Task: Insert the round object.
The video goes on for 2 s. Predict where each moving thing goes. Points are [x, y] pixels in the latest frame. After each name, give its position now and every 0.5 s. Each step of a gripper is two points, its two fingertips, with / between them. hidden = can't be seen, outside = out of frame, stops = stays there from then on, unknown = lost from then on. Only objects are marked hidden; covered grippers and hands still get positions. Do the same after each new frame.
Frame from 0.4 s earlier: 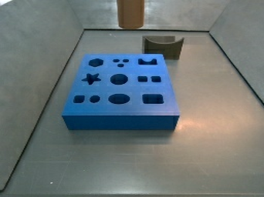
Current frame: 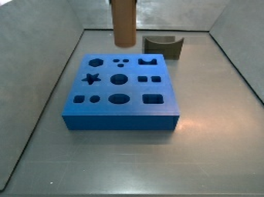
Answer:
brown cylinder: [124, 21] [125, 39] [122, 47] [119, 56] [117, 63]
robot gripper: [110, 4]/[137, 3] [112, 33]/[138, 33] [109, 43]/[134, 43] [107, 53]/[131, 53] [105, 61]/[127, 61]

